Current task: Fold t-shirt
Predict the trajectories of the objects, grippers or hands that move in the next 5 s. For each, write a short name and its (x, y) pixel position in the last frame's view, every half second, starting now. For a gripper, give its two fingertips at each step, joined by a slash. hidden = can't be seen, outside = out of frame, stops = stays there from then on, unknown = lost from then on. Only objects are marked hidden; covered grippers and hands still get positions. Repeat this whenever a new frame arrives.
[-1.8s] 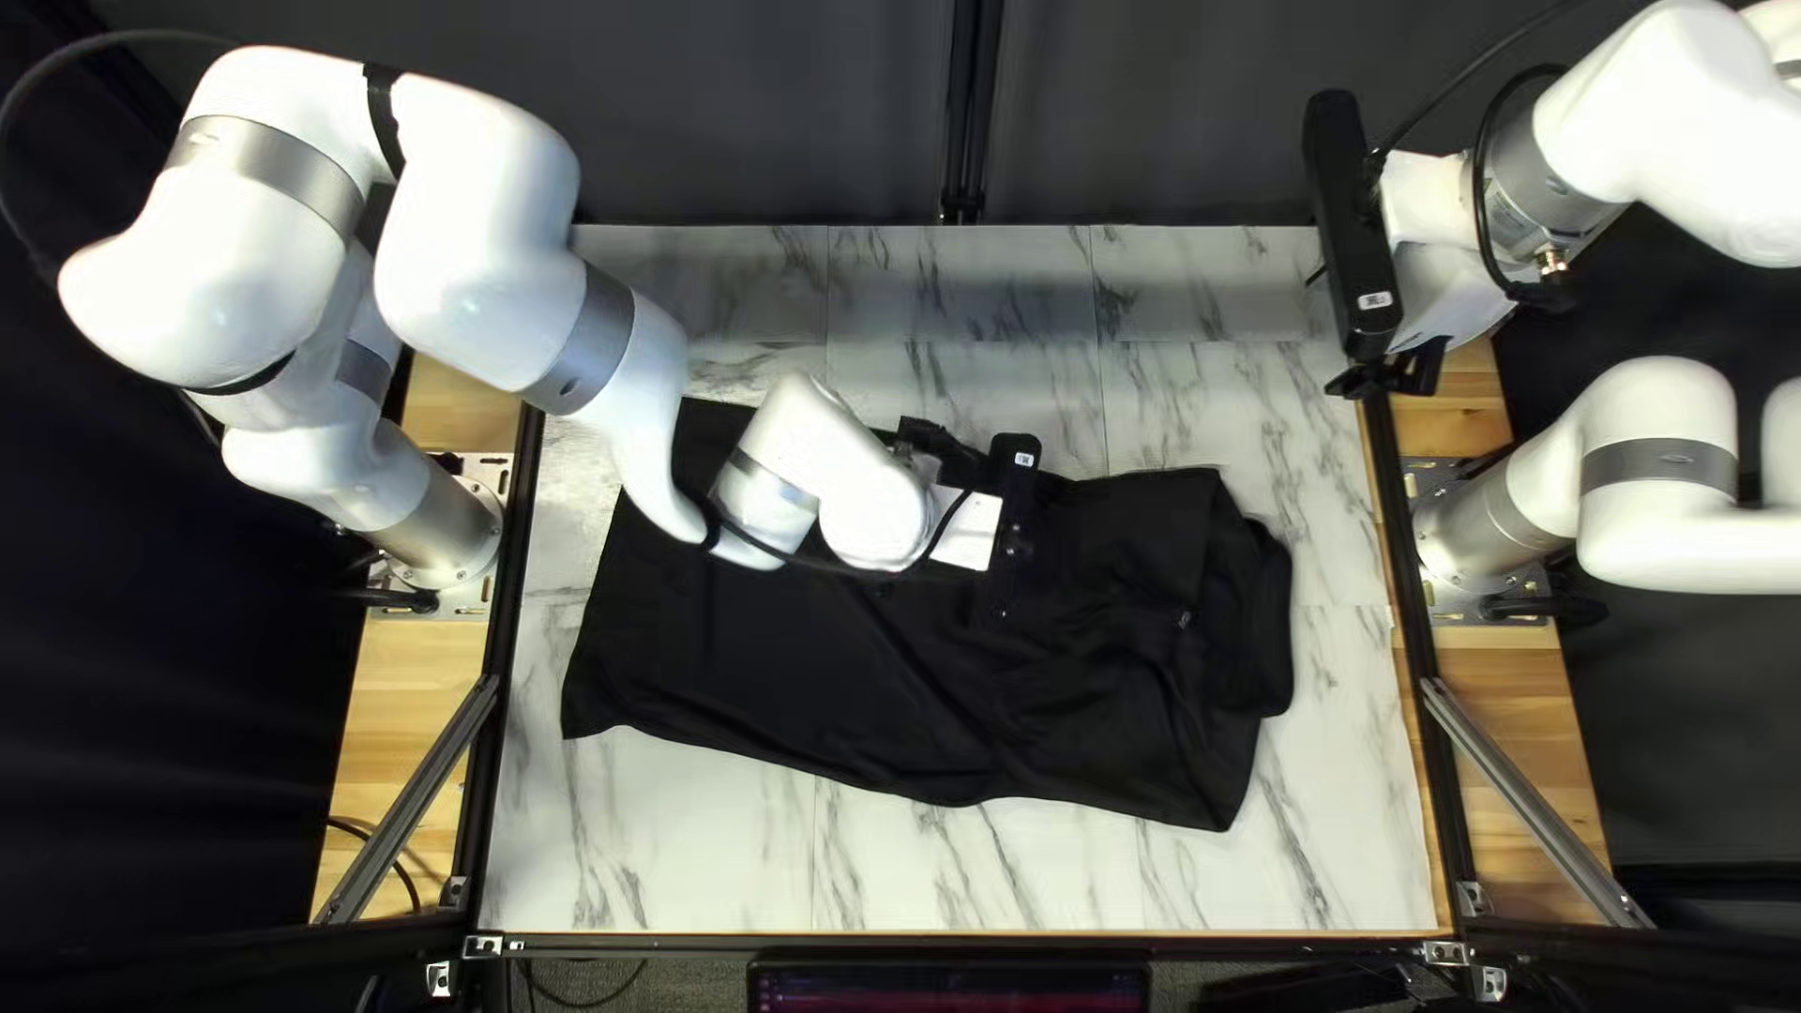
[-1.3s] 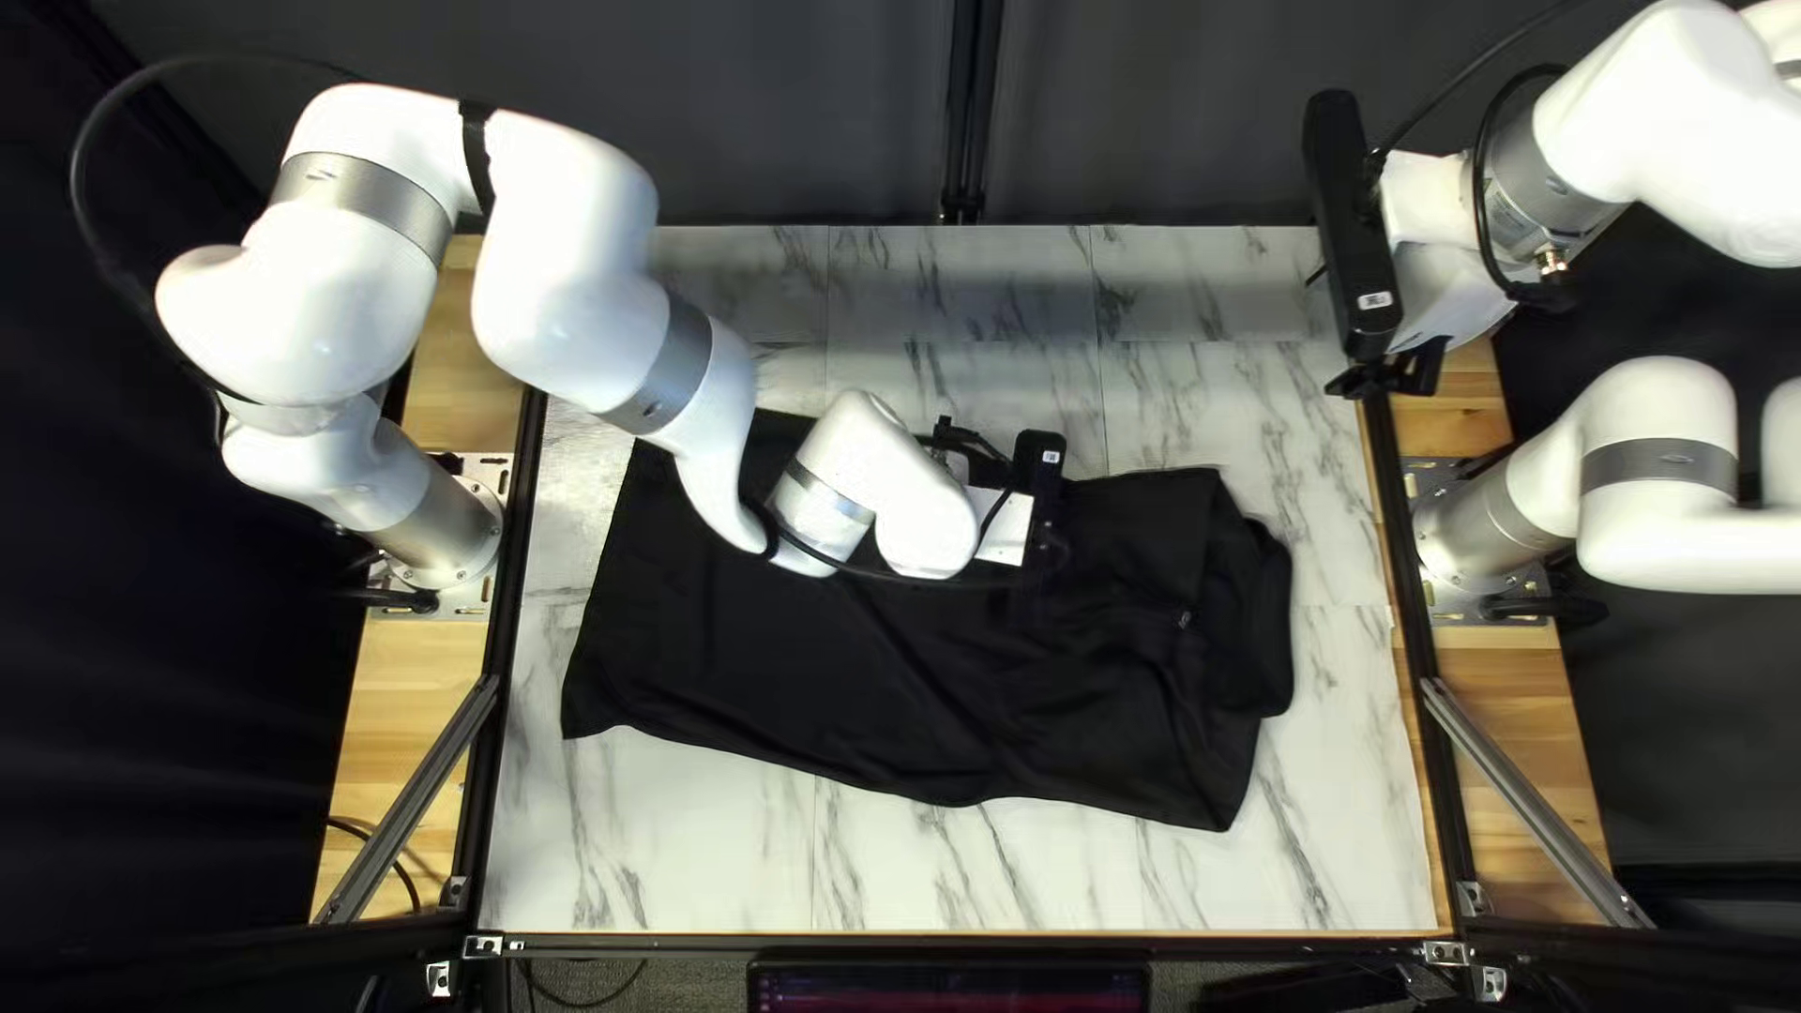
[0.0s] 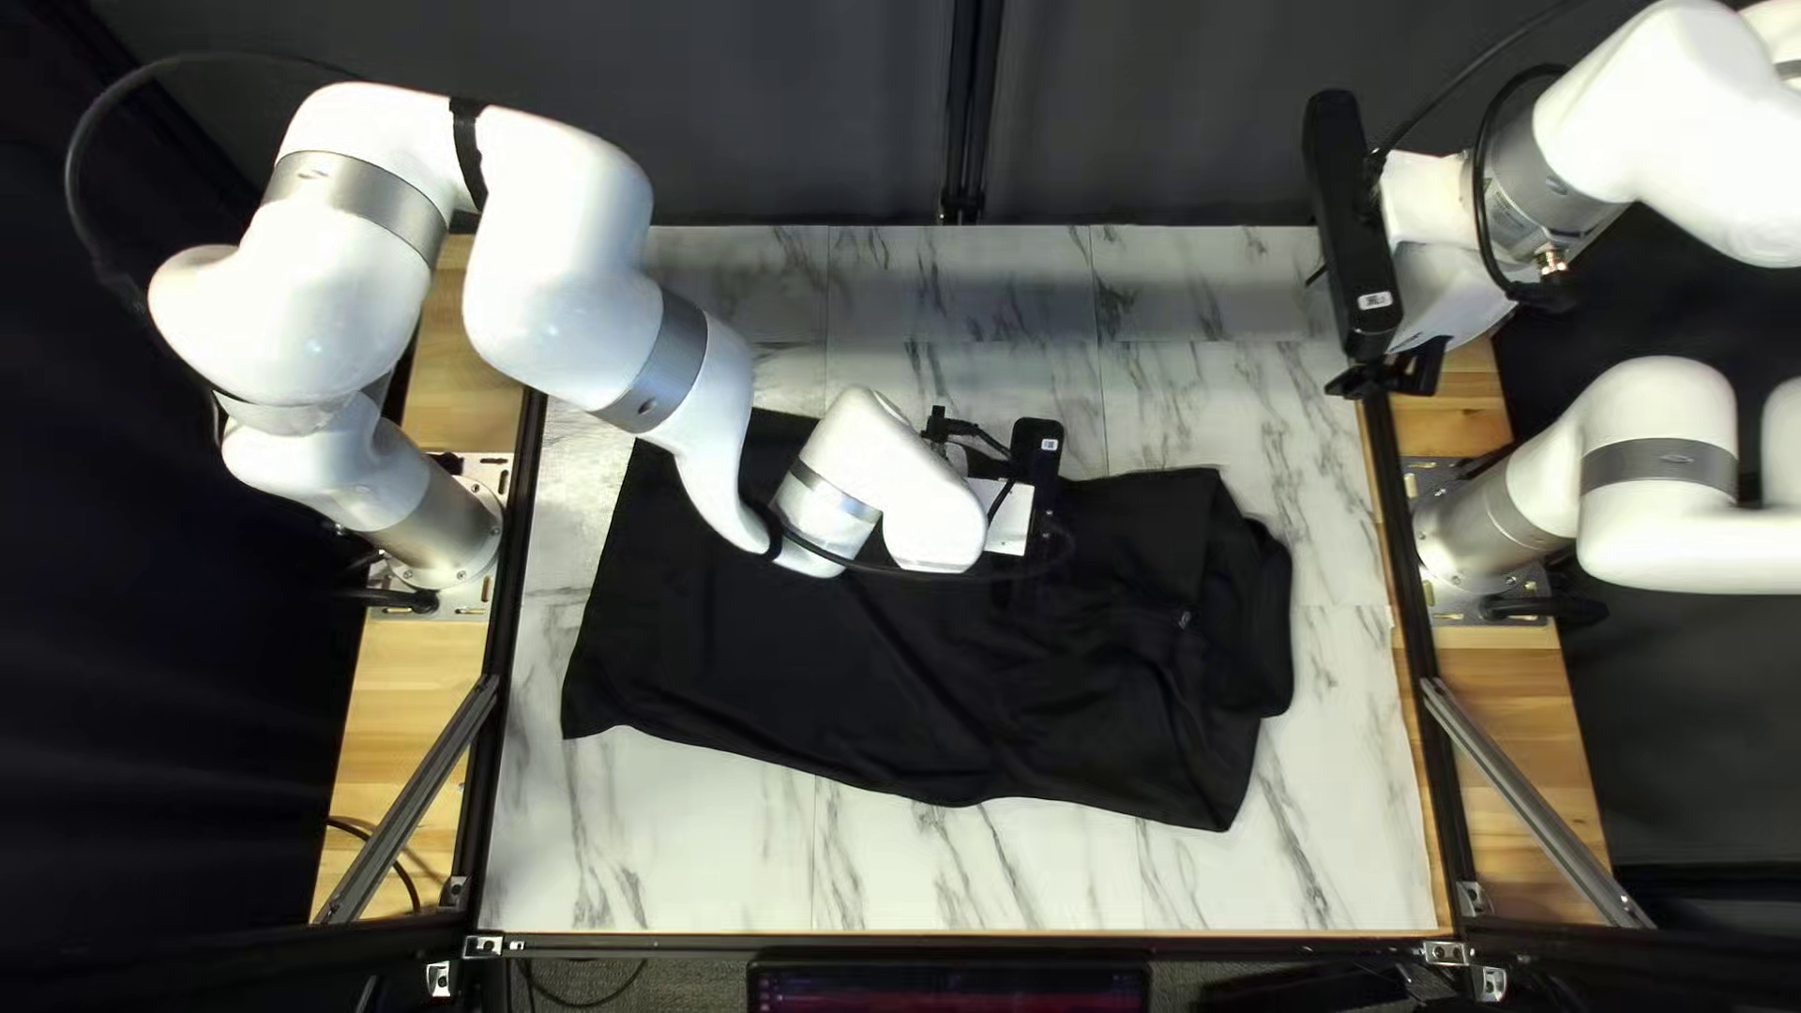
left gripper: (960, 540)/(1005, 549) (960, 532)/(988, 538) (962, 529)/(979, 532) (963, 526)/(980, 529) (971, 532)/(987, 535) (972, 535)/(995, 537) (962, 533)/(1002, 537) (911, 525)/(976, 531) (801, 515)/(869, 517) (726, 503)/(794, 502) (705, 496)/(771, 492)

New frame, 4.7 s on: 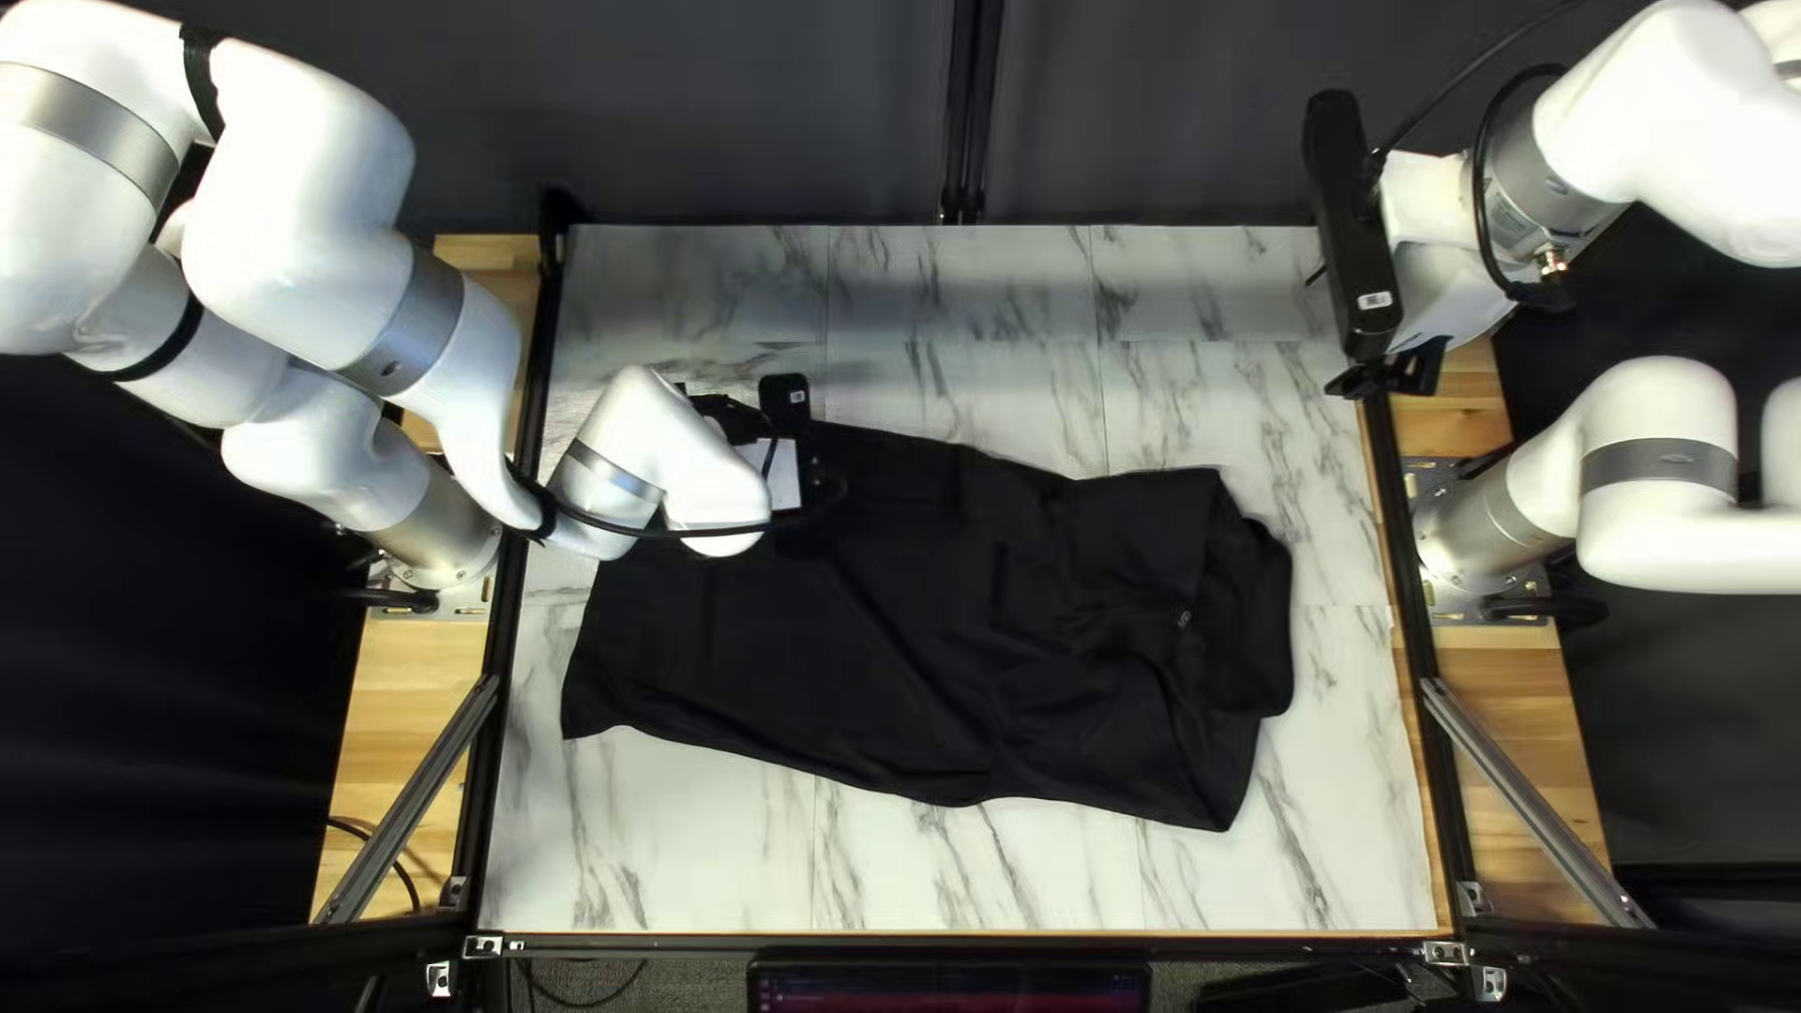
left gripper: (712, 498)/(779, 495) (699, 494)/(764, 489) (706, 490)/(751, 487) (720, 498)/(738, 495) (715, 504)/(732, 501) (707, 504)/(726, 501) (689, 504)/(748, 498) (684, 502)/(754, 500) (638, 448)/(712, 458) (577, 388)/(656, 394) (577, 388)/(656, 394)

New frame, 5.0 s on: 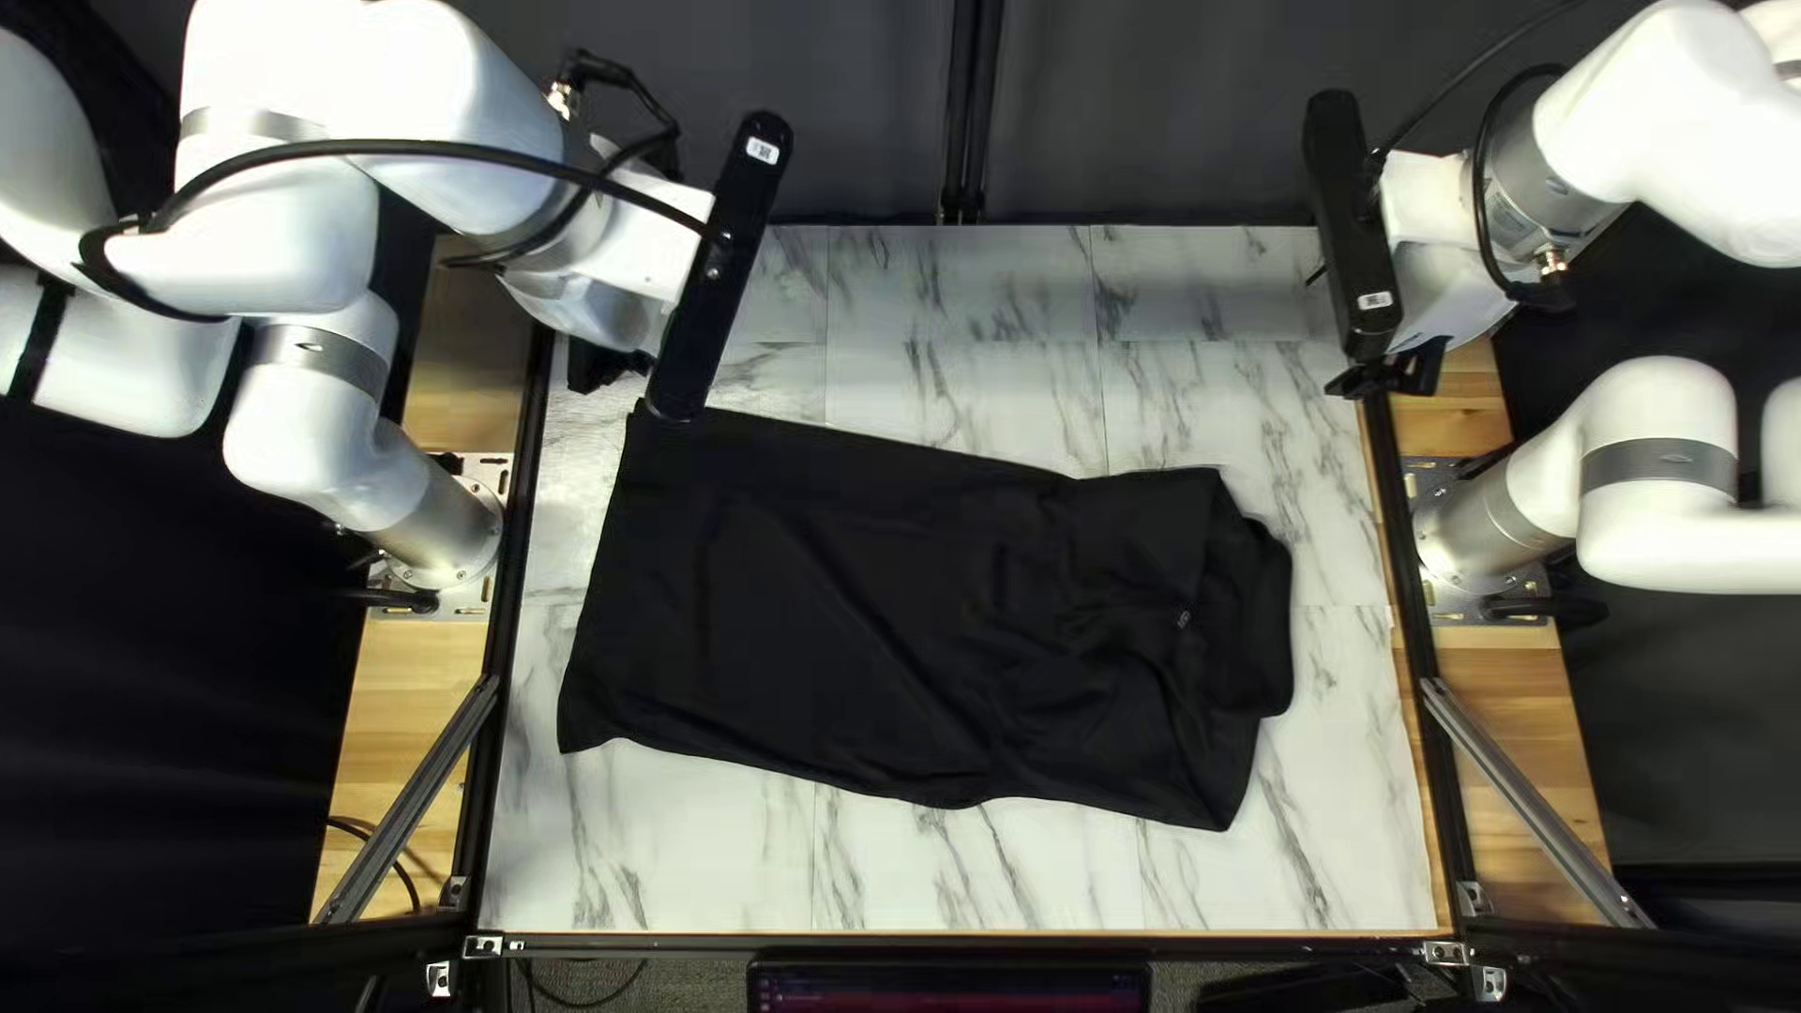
right gripper: (1328, 388)/(1410, 388) (1294, 418)/(1373, 415) (1179, 572)/(1251, 564) (1154, 604)/(1219, 598) (1136, 614)/(1187, 603) (1143, 615)/(1173, 609) (1152, 619)/(1166, 616) (1158, 624)/(1181, 619) (1152, 623)/(1197, 616) (1133, 624)/(1196, 617) (1117, 622)/(1182, 619)

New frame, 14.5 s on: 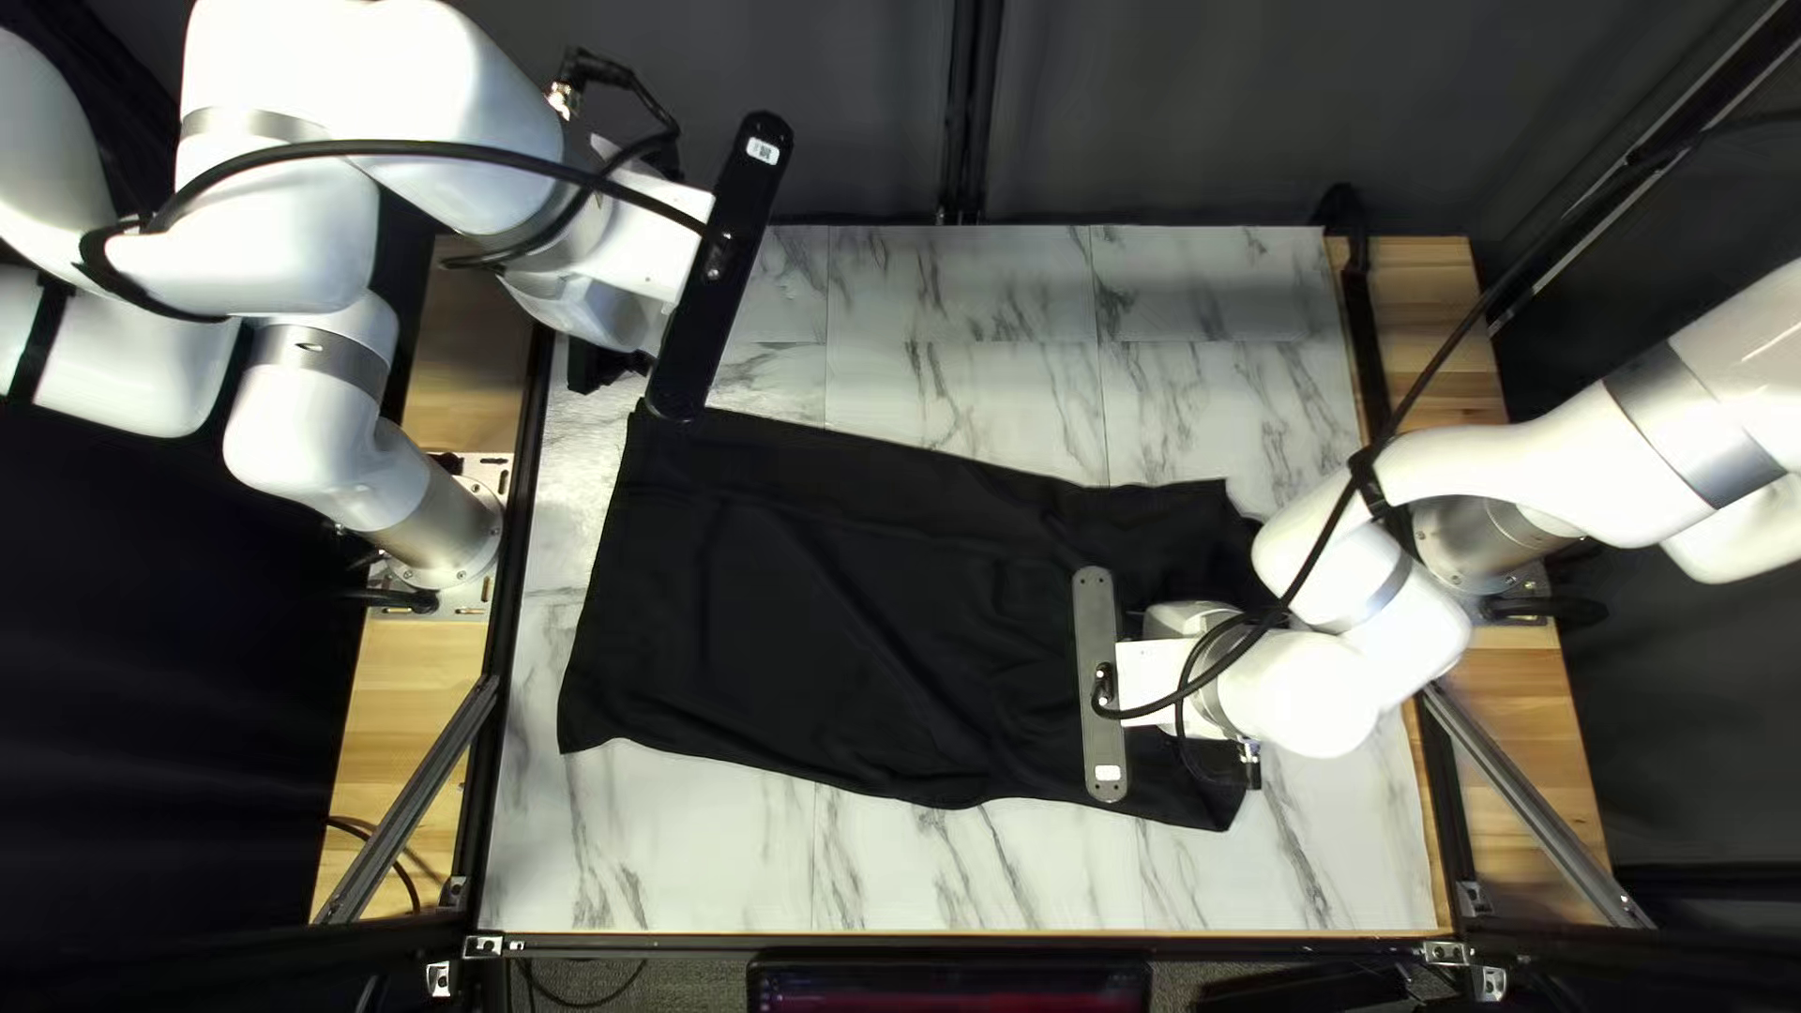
right gripper: (1117, 622)/(1182, 619) (1116, 621)/(1181, 618) (1115, 620)/(1180, 617) (1110, 617)/(1175, 614) (1086, 605)/(1154, 605) (1070, 583)/(1137, 581) (1080, 536)/(1147, 536) (1081, 562)/(1148, 559) (1073, 558)/(1140, 555) (1096, 554)/(1164, 552) (1069, 554)/(1136, 551)

